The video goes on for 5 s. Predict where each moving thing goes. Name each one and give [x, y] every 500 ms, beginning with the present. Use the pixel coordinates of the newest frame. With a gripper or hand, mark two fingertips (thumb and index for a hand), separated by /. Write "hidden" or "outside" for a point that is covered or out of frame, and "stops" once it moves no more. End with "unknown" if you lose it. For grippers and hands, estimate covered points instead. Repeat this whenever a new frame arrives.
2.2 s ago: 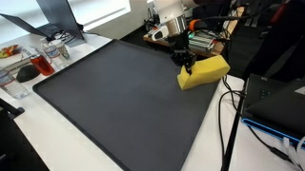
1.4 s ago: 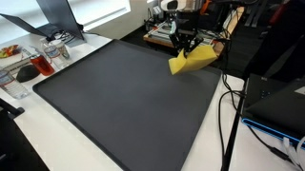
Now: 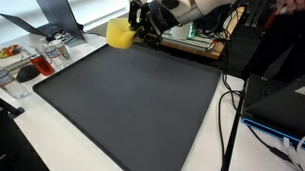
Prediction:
yellow sponge: [123, 33] [119, 47] [121, 57] [125, 69] [131, 89] stops
human hand: [277, 12]/[289, 14] [276, 18]/[287, 18] [276, 18]/[287, 19] [278, 16]/[288, 17] [277, 13]/[286, 14] [274, 7]/[279, 7] outside outside outside outside outside
gripper: [128, 34]/[129, 36] [121, 53]/[123, 55] [121, 67]/[124, 69] [118, 65]/[129, 72] [117, 62]/[135, 74] [133, 62]/[155, 72] [146, 63]/[172, 71] [147, 66]/[174, 74] [142, 75]/[170, 84] [128, 77]/[150, 94] [127, 62]/[149, 77]

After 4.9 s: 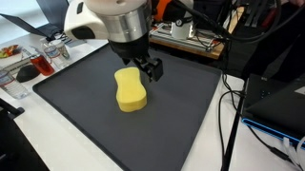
human hand: outside [270, 10]/[276, 14] [256, 13]/[261, 20] [242, 16]/[245, 27] outside outside outside outside outside outside outside
gripper: [128, 62]/[149, 79] [116, 65]/[140, 73] [102, 66]/[126, 66] [91, 72]/[113, 70] [85, 76]/[104, 74] [88, 80]/[105, 77] [85, 78]/[103, 76] [82, 74]/[98, 71] [85, 68]/[99, 65] [84, 66]/[96, 63] [89, 64]/[100, 60]

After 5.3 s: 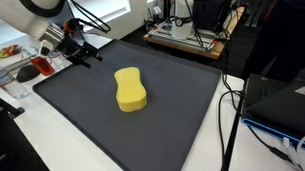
gripper: [91, 66]/[102, 60] [100, 69]/[109, 63] [102, 65]/[111, 60] [106, 59]/[115, 55] [115, 51]/[126, 48] [131, 44]/[148, 43] [135, 42]/[153, 41] [151, 43]/[172, 43] [164, 35]/[188, 39] [174, 38]/[200, 47] [164, 45]/[193, 53]

